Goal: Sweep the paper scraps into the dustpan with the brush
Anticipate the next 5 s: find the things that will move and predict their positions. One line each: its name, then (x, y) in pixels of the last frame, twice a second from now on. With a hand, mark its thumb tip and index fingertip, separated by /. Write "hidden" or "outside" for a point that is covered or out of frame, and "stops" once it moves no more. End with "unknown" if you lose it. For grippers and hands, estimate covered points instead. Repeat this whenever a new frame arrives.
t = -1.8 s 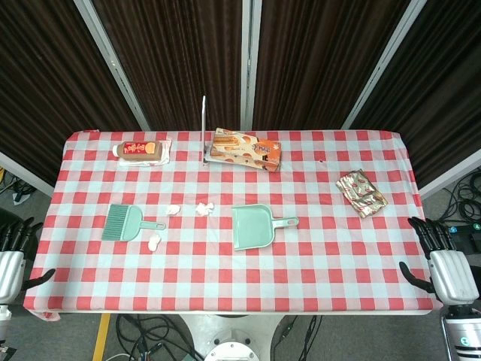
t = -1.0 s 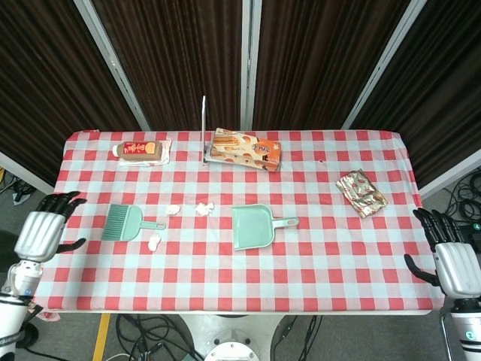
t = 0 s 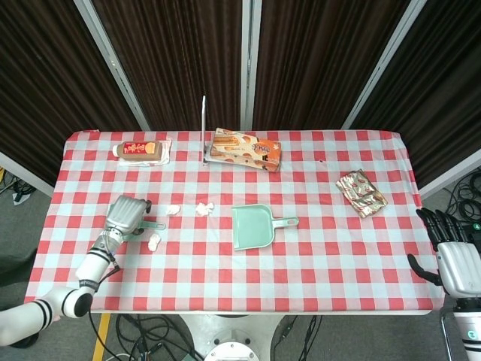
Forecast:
mint green hand brush: (129, 223) (129, 223) (129, 224) (127, 221) (119, 217) (120, 225) (119, 228) (119, 227) (119, 225) (121, 219) (137, 208)
left robot hand: (142, 230)/(149, 210) (146, 231)/(152, 212) (149, 230)/(153, 214) (146, 224)/(149, 211) (138, 215)/(138, 204) (139, 225)/(139, 213) (138, 228)/(138, 216) (138, 227)/(139, 215) (137, 225)/(138, 212) (137, 217)/(136, 205) (151, 205)/(150, 193)
right robot hand: (409, 255)/(416, 210) (413, 256)/(422, 212) (415, 257)/(425, 213) (406, 257)/(413, 212) (372, 254)/(365, 213) (315, 244)/(295, 209) (289, 227)/(281, 209) (283, 228)/(277, 210) (279, 226)/(273, 208) (276, 221)/(270, 203) (276, 221)/(270, 204)

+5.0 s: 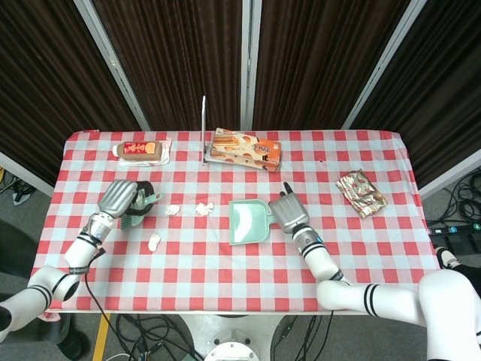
mint green hand brush: (137, 208) (168, 209) (193, 219) (194, 224) (165, 223) (152, 227) (168, 221) (196, 216) (220, 216) (229, 219) (214, 216)
mint green dustpan: (254, 221) (246, 221) (239, 221) (236, 223) (237, 226) (237, 227) (235, 227) (233, 226) stops
white paper scrap: (174, 210) hidden hidden hidden (198, 218) (198, 218) (198, 219) hidden hidden (213, 232) (221, 225)
white paper scrap: (204, 209) (204, 209) hidden hidden (209, 213) (209, 214) (206, 213) hidden hidden hidden (230, 218)
white paper scrap: (154, 242) (154, 242) hidden hidden (155, 242) hidden (179, 235) hidden hidden (228, 241) (227, 240)
left robot hand: (151, 205)/(150, 193) (183, 207)/(183, 196) (206, 218)/(208, 206) (206, 221)/(207, 208) (177, 219)/(176, 206) (165, 221)/(162, 209) (180, 214)/(178, 203) (207, 211)/(206, 199) (231, 211)/(229, 199) (239, 212)/(238, 200) (225, 210)/(223, 198)
right robot hand: (276, 221)/(270, 204) (267, 222)/(261, 204) (261, 221)/(255, 203) (257, 222)/(251, 204) (258, 224)/(251, 206) (259, 224)/(252, 206) (257, 225)/(250, 206) (256, 225)/(249, 207) (255, 226)/(247, 207) stops

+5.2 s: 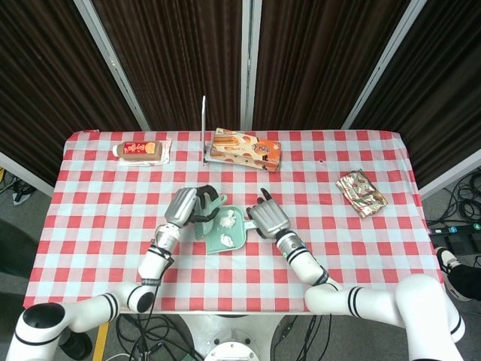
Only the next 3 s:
mint green hand brush: (207, 215) (226, 221) (228, 218) (201, 205) (164, 219) (169, 225) (171, 226)
white paper scrap: (225, 223) hidden hidden (230, 234) stops
white paper scrap: (226, 240) (227, 243) (231, 242) (236, 244) stops
left robot hand: (218, 209)/(216, 197) (237, 214)/(235, 203) (239, 211)/(237, 199) (213, 199)/(211, 187) (180, 218)/(185, 205) (147, 215)/(153, 183) (77, 238)/(71, 199)
right robot hand: (256, 229)/(247, 210) (256, 229)/(247, 210) (258, 230)/(248, 210) (268, 235)/(254, 207) (291, 227)/(275, 190) (340, 225)/(330, 186) (397, 246)/(404, 200)

